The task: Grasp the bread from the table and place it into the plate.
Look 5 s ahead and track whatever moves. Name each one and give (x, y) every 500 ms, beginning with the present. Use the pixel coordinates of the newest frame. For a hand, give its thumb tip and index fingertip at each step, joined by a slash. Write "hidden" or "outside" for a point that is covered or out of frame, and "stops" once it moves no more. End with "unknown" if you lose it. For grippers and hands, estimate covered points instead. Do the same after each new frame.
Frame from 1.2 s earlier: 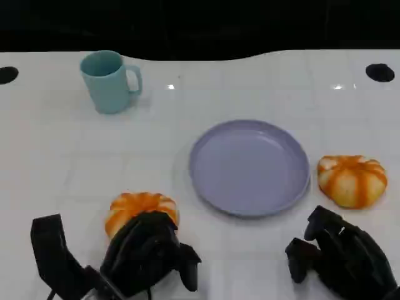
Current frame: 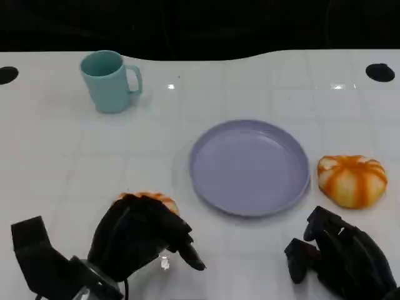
orange striped bread roll: (142, 219) (142, 219) (142, 219) (143, 220) (144, 221) (143, 216) (144, 213) (145, 214) (149, 203) (157, 163) (174, 130)
left black robot hand: (203, 268)/(191, 241) (180, 253)/(205, 185) (169, 255)/(186, 160) (158, 252)/(173, 176) (148, 249)/(161, 193) (151, 230)/(157, 193) (154, 213)/(153, 194) (151, 216)/(151, 199) (149, 208)/(150, 188) (155, 171)/(157, 149) (170, 139)/(171, 116)

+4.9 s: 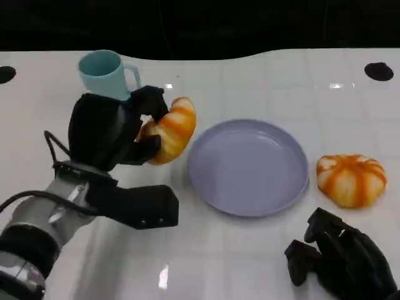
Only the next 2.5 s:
orange striped bread roll: (164, 131) (212, 123) (241, 153) (252, 178) stops
left black robot hand: (159, 141)/(162, 118) (214, 133)/(209, 109) (249, 160)/(239, 138) (239, 179)/(256, 119) (231, 177)/(242, 137) (211, 242)/(213, 211)

